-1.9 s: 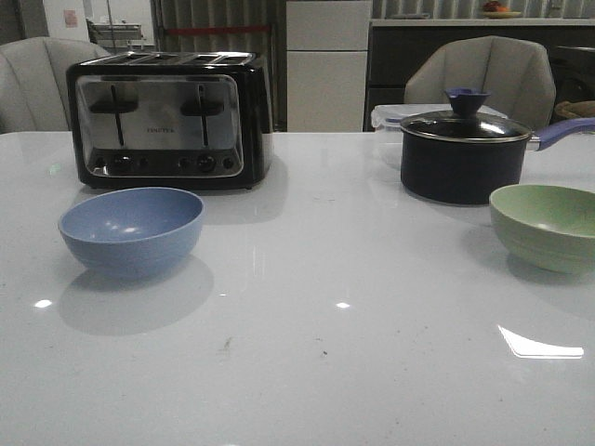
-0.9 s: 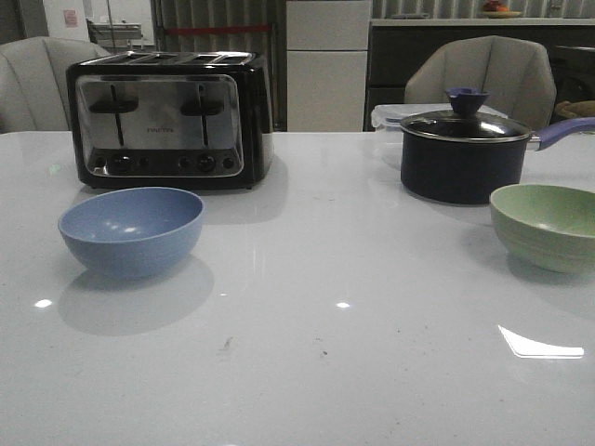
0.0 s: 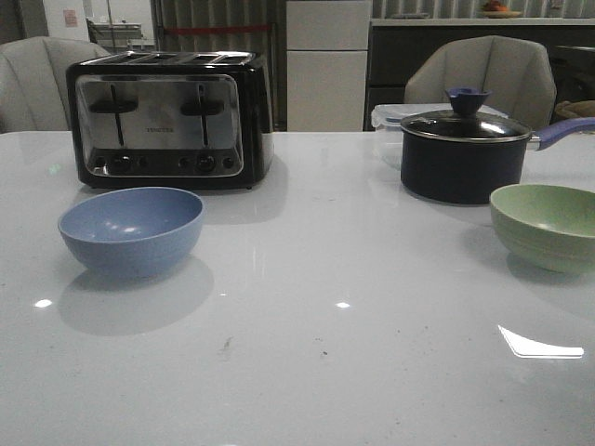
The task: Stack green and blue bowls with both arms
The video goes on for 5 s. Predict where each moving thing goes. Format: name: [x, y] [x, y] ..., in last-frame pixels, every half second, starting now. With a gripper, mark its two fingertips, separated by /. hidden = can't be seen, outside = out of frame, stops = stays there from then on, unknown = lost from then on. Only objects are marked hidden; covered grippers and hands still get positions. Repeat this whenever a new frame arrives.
green bowl: [559, 229] [559, 229] [559, 229] [559, 229] [557, 228] [491, 232] [328, 247] [295, 287] [295, 297] stops
robot's right gripper: outside outside outside outside outside outside [364, 215]/[382, 214] [340, 289]/[363, 284] [343, 162]/[382, 157] [487, 127]/[533, 119] outside

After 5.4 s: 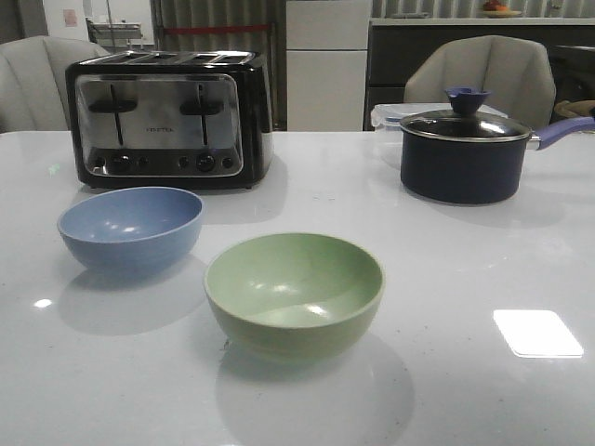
blue bowl: [131, 232] [131, 232] [134, 231] [130, 188] [226, 162] [287, 222] [290, 266] [292, 270] stops
robot's left gripper: outside [42, 200]/[93, 205] [80, 243]/[107, 247] [74, 199]/[86, 201] [174, 153]/[186, 153] [245, 213]/[258, 215] [239, 256]/[254, 260] [222, 189]/[258, 197] [87, 107]/[123, 122] outside outside

